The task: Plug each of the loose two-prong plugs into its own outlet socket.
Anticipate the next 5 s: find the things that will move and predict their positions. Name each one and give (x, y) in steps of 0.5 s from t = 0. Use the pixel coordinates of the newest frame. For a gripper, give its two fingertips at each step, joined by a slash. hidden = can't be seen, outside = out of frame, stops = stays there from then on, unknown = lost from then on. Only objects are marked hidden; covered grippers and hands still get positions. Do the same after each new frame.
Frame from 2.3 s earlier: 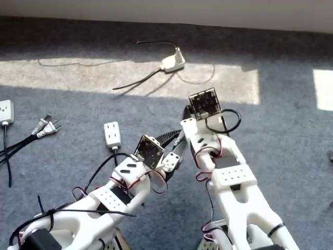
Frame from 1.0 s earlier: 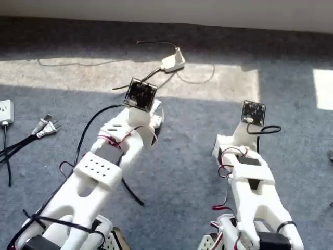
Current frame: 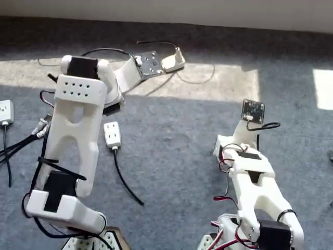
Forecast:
grey two-prong plug with black cord: hidden (109, 118) (107, 120) (108, 121) (111, 120) (112, 120) (111, 119) (109, 119) (110, 124) (113, 127) (113, 126)
left gripper: (105, 102)/(109, 110) (105, 110)/(106, 119) (103, 116)/(103, 125) (105, 117)/(105, 126) (109, 117)/(109, 125) (109, 116)/(109, 125) (108, 115)/(108, 124) (106, 116)/(106, 124) (108, 121)/(108, 130) (112, 124)/(112, 134) (113, 124)/(114, 133)

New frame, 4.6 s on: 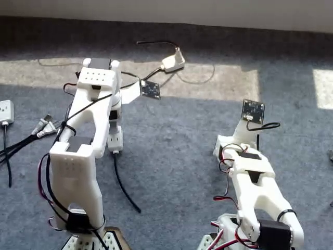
white outlet socket with black cord: (115, 139) (116, 139) (116, 138) (116, 138) (116, 138) (116, 138) (116, 138) (116, 137) (115, 135) (116, 127) (123, 91)
left gripper: (113, 124)/(113, 134) (113, 124)/(114, 133) (103, 107)/(109, 117) (92, 90)/(104, 101) (70, 79)/(97, 84) (51, 108)/(82, 110) (94, 129)/(131, 134) (98, 130)/(129, 134) (103, 131)/(127, 134) (108, 124)/(126, 126) (114, 87)/(132, 89)

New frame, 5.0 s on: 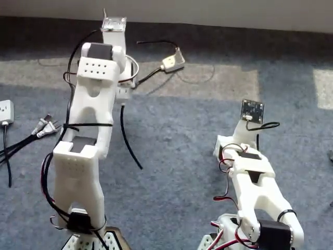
white outlet socket with black cord: (123, 91) (125, 84) (127, 78) (129, 73) (131, 71) stops
white outlet socket with black cord: (173, 63) (173, 63) (172, 64) (172, 64) (176, 66) (179, 68) stops
white two-prong plug with black cord: (178, 55) (178, 57) (178, 59) (180, 61) (188, 68) (190, 72) stops
left gripper: (114, 87)/(132, 89) (116, 82)/(134, 83) (118, 77)/(135, 77) (119, 72)/(140, 72) (106, 68)/(144, 66) (48, 79)/(73, 70) (0, 102)/(5, 90) (0, 106)/(9, 96) (0, 109)/(13, 102) (0, 102)/(9, 96) (30, 97)/(36, 99)

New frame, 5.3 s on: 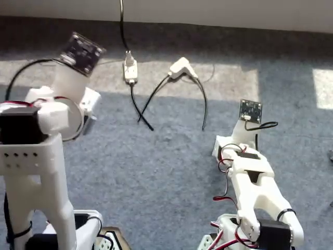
white outlet socket with black cord: (86, 103) (136, 159) (145, 162) (145, 167) (153, 179) (153, 179) (154, 181) stops
left gripper: (74, 110)/(90, 123) (123, 160)/(133, 174) (131, 162)/(140, 176) (124, 158)/(134, 170) (126, 161)/(133, 167) (128, 164)/(133, 169) (125, 162)/(130, 167) (123, 160)/(128, 165) (124, 161)/(129, 166) (139, 174)/(144, 178) (142, 177)/(147, 182)

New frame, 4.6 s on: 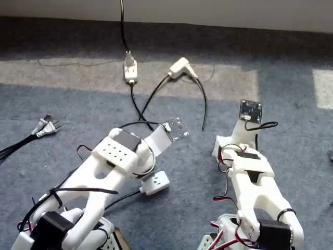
white outlet socket with black cord: (155, 183) (155, 183) (155, 183) (154, 182) (154, 184) (155, 187) (155, 187) hidden (148, 170) (138, 149) (132, 141)
left gripper: (142, 176)/(147, 181) (142, 178)/(147, 182) (150, 180)/(155, 185) (145, 178)/(150, 183) (139, 169)/(144, 174) (144, 167)/(149, 172) (152, 183)/(158, 192) (149, 183)/(157, 200) (139, 167)/(149, 181) (130, 148)/(144, 159) (122, 141)/(135, 149)

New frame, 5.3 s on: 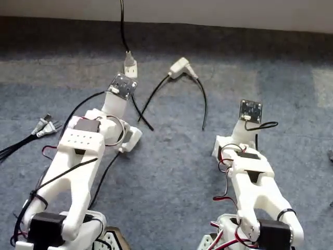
white outlet socket with black cord: (131, 140) (135, 143) (136, 143) (125, 136) (121, 129) (121, 129) (121, 129) (120, 129) (119, 129) (122, 126) hidden
left gripper: (117, 139)/(129, 143) (113, 140)/(119, 142) (127, 143)/(133, 146) (126, 142)/(132, 144) (124, 136)/(130, 139) (133, 132)/(139, 135) (132, 136)/(137, 139) (131, 136)/(137, 138) (128, 134)/(134, 136) (132, 132)/(138, 135) (150, 152)/(155, 155)

